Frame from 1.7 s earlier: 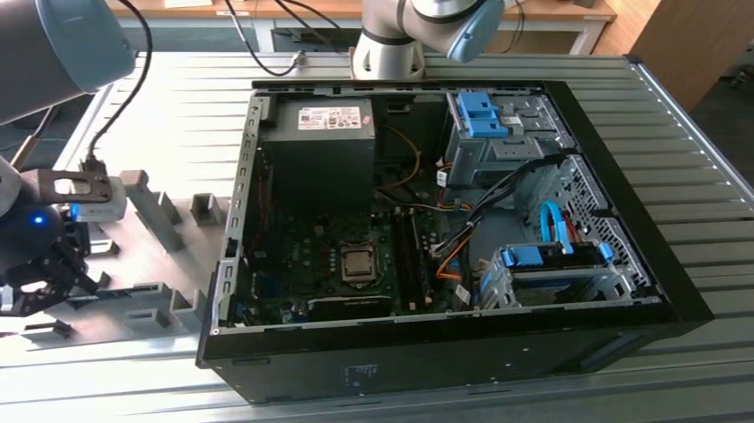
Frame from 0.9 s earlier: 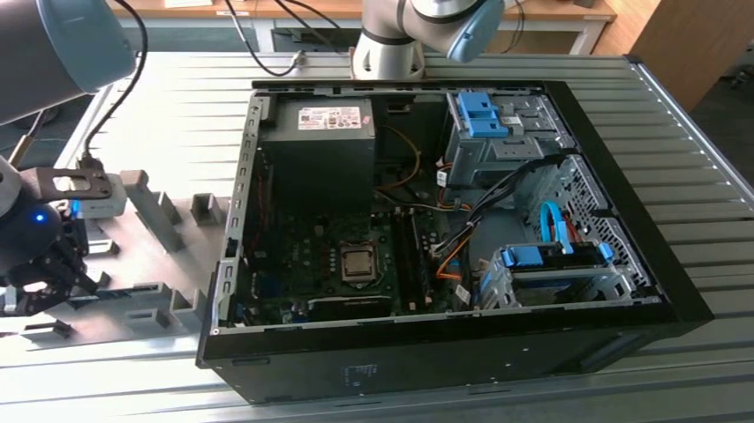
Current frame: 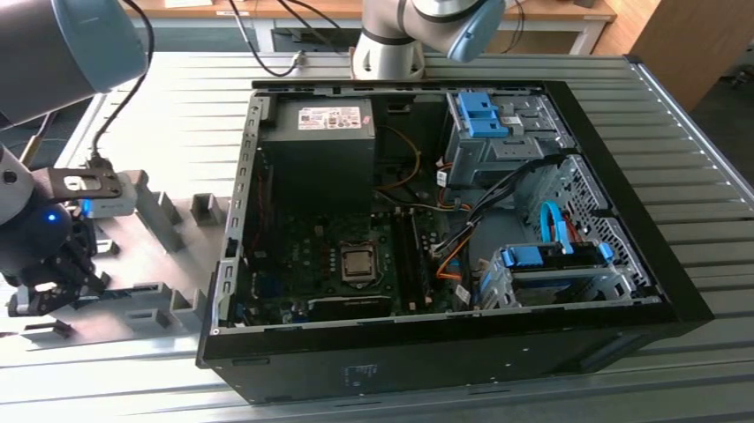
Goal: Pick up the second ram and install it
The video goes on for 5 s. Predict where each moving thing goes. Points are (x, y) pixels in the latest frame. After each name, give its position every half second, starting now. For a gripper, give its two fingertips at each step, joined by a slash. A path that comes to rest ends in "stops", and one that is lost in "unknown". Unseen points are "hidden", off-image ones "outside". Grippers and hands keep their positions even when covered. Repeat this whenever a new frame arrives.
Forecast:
gripper: (105, 301)/(105, 301) (106, 301)/(105, 301) (106, 300)/(105, 302) (108, 293)/(103, 309) (110, 292)/(103, 312) (114, 295)/(107, 315) (115, 296)/(109, 316) (115, 298)/(109, 315) (113, 305)/(112, 308) stops

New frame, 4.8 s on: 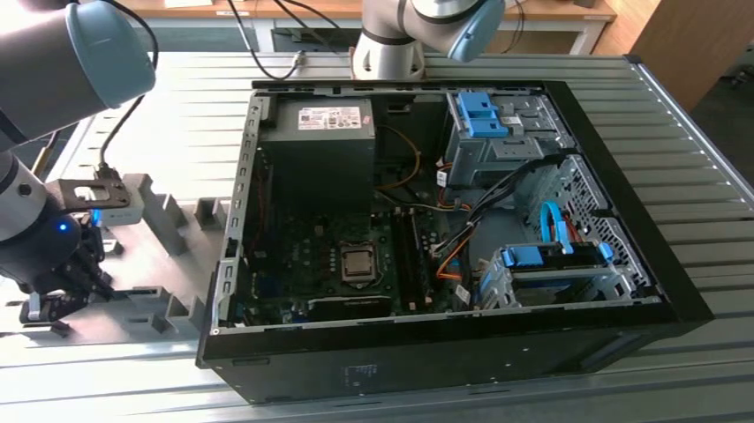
green RAM stick: (114, 297) (114, 297) (113, 296) (111, 293) (108, 290) (107, 289) (106, 288) (105, 286) stops
gripper: (113, 305)/(112, 308) (113, 305)/(112, 308) (112, 304)/(111, 307) (108, 301)/(108, 304) (106, 299)/(105, 302) (104, 298)/(103, 301) (103, 297)/(102, 300) (102, 296)/(101, 299) (101, 295)/(100, 298) stops

